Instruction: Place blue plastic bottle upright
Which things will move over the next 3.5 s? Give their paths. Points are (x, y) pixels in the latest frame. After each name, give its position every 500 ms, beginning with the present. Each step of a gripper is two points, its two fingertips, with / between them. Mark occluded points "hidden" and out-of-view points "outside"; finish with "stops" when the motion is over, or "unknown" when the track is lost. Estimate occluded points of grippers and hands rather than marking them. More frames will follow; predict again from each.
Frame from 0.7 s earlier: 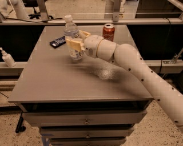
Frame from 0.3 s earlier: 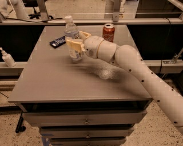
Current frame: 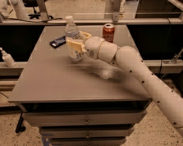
robot gripper: (66, 40)/(77, 32) (66, 40)/(78, 32) (66, 41)/(78, 33) (65, 44)/(80, 33) (62, 53)/(87, 31) (62, 52)/(89, 29) (65, 47)/(93, 22) (68, 41)/(97, 15)

